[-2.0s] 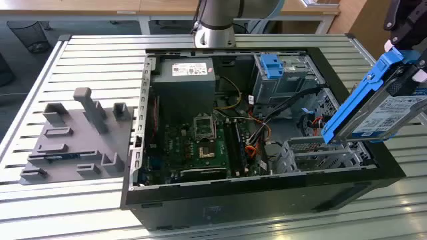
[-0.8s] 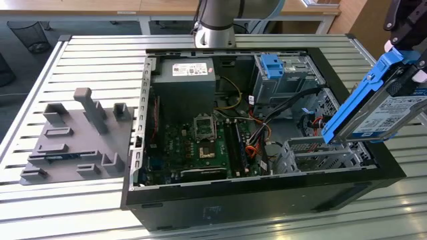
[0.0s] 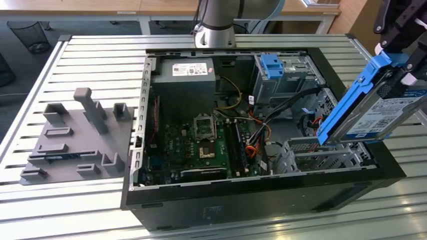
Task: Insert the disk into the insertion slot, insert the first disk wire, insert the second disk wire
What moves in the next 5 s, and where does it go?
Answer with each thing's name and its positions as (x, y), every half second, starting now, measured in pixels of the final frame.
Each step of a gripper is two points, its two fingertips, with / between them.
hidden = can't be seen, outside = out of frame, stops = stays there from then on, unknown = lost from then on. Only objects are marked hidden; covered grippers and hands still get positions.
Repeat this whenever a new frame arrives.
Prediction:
hard disk in blue caddy: (381, 102) (375, 104) (369, 105) (365, 106) (361, 107) (358, 108) (354, 109) (352, 110) (350, 110) (348, 111) (346, 112)
gripper: (374, 77)/(388, 92) (365, 79)/(378, 95) (360, 82)/(371, 98) (355, 84)/(367, 99) (351, 86)/(362, 102) (346, 88)/(357, 103) (343, 88)/(353, 103) (341, 89)/(352, 104) (339, 90)/(349, 105) (337, 92)/(346, 106) (334, 93)/(343, 107)

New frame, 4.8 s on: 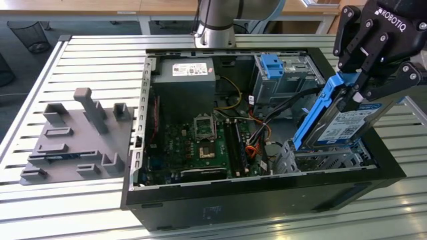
hard disk in blue caddy: (347, 111) (345, 112) (343, 113) (341, 114) (340, 115) (340, 116) (339, 116) (338, 118) (337, 120) (336, 121) (335, 123)
gripper: (335, 93)/(344, 107) (333, 93)/(342, 108) (331, 94)/(340, 108) (329, 95)/(338, 109) (328, 96)/(337, 110) (328, 97)/(336, 111) (328, 98)/(337, 112) (328, 99)/(336, 114) (326, 101)/(334, 115) (325, 103)/(333, 117) (324, 104)/(332, 118)

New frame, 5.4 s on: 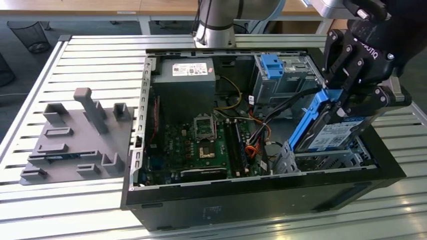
hard disk in blue caddy: (334, 124) (333, 126) (332, 127) (331, 129) (330, 130) (328, 132) (328, 133) (327, 134) stops
gripper: (323, 106)/(331, 120) (322, 108)/(330, 121) (321, 110)/(328, 123) (320, 112)/(327, 125) (319, 113)/(326, 127) (318, 115)/(325, 129) (317, 116)/(324, 130) (316, 118)/(323, 131) stops

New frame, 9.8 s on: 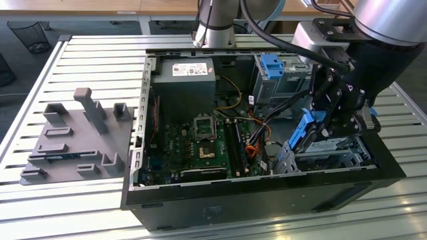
hard disk in blue caddy: (323, 141) (322, 141) (322, 142) (322, 142) (322, 142) (322, 142) (320, 145) (317, 149) (314, 154) (311, 159) (309, 162)
gripper: (312, 124)/(318, 138) (311, 125)/(318, 138) (311, 125)/(317, 138) (311, 125)/(317, 139) (311, 125)/(317, 139) (310, 125)/(316, 138) (310, 125)/(316, 139) (309, 126)/(315, 140) (309, 127)/(315, 141) (307, 126)/(315, 143) (307, 132)/(311, 142)

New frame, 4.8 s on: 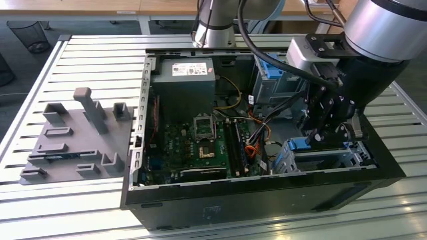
gripper: (306, 128)/(314, 144) (308, 138)/(309, 138) (308, 138)/(308, 139) (308, 139)/(308, 139) (308, 139)/(308, 140) (308, 140)/(308, 140) (311, 139)/(311, 140) (317, 139)/(317, 139) (320, 138)/(320, 138) (322, 134)/(323, 135) (324, 133)/(324, 133)

